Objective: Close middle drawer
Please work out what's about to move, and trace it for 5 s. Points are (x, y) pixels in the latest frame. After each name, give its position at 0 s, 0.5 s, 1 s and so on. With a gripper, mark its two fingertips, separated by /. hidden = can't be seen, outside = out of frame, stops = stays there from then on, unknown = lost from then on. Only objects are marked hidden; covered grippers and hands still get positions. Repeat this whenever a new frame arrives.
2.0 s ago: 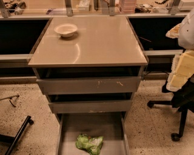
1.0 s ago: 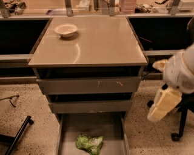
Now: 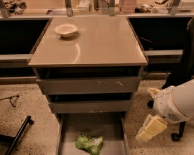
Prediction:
robot gripper: (147, 90)/(139, 140) (137, 99)/(129, 144) (127, 111)/(118, 149) (121, 119)/(111, 151) (118, 119)/(109, 151) (112, 120)/(103, 150) (106, 125)/(99, 153) (106, 125)/(98, 153) (104, 128)/(96, 153) (102, 130)/(94, 154) (99, 130)/(90, 153)

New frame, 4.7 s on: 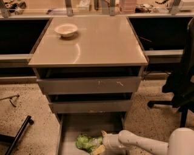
green chip bag: (89, 144) (89, 144) (89, 144) (89, 144) (89, 144) (89, 144) (89, 144) (90, 140) (91, 129) (91, 129) (92, 124)
robot gripper: (102, 131)/(93, 154) (97, 130)/(89, 153) (92, 130)/(85, 152) (92, 131)/(85, 152) (91, 133)/(84, 152) (90, 135)/(83, 151) (89, 135)/(83, 147) (91, 131)/(85, 141) (93, 120)/(87, 130) (93, 120)/(87, 130) (93, 115)/(88, 125)

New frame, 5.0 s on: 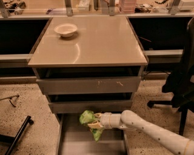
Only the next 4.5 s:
green chip bag: (92, 124) (90, 111) (89, 100) (88, 89) (87, 73) (85, 56) (83, 39) (84, 42) stops
robot gripper: (93, 115)/(88, 125) (92, 101)/(86, 112) (91, 90)/(84, 102) (90, 79)/(83, 92) (89, 62)/(82, 76) (86, 45)/(79, 59) (83, 28)/(76, 41) (83, 31)/(77, 43) stops

